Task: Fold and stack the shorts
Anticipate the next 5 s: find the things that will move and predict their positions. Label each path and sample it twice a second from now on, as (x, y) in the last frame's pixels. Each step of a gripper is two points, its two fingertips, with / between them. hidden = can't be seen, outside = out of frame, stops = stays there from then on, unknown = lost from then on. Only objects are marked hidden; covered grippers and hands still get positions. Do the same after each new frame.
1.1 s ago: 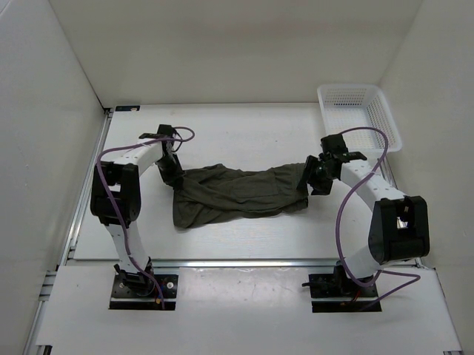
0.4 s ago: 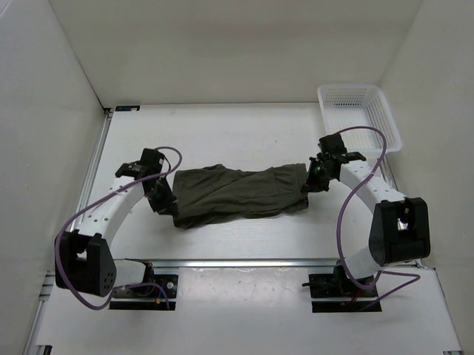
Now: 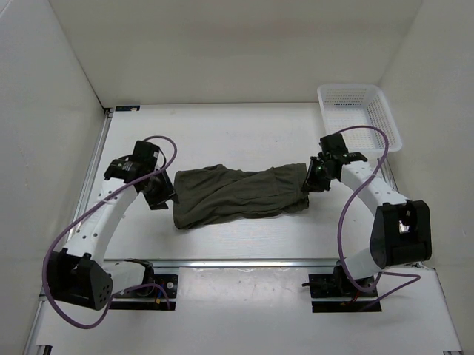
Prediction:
olive green shorts: (238, 194) (238, 194) (238, 194) (236, 187) (251, 188) (267, 195) (269, 198) (269, 196) (268, 194) (263, 188) (268, 195)
robot's left gripper: (168, 207)/(178, 201) (174, 221)/(188, 210) (177, 221)/(181, 217) (170, 187)/(170, 187) (215, 155)/(215, 155) (277, 194)/(277, 194) (274, 199)/(274, 199) (281, 191)/(282, 191) (288, 177)/(288, 177) (259, 144)/(259, 144) (294, 187)/(294, 187)
robot's right gripper: (303, 189)/(305, 189) (300, 184)/(318, 190) (302, 185)/(322, 191) (303, 181)/(324, 188) (304, 182)/(325, 189) (306, 185)/(327, 192) (300, 196)/(318, 203) (297, 200)/(297, 200) stops

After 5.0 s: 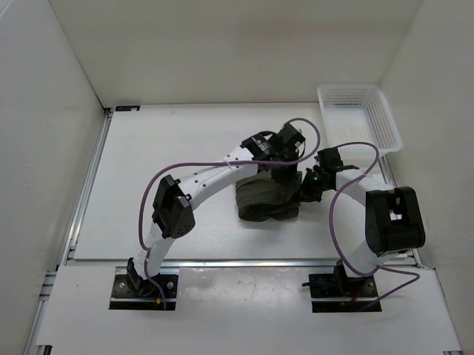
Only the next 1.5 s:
robot's left gripper: (294, 184)/(294, 184) (274, 196)/(297, 196) (238, 179)/(238, 179) (242, 208)/(242, 208)
robot's right gripper: (294, 199)/(294, 199) (294, 197)/(300, 200) (301, 188)/(301, 188) (290, 196)/(290, 196)

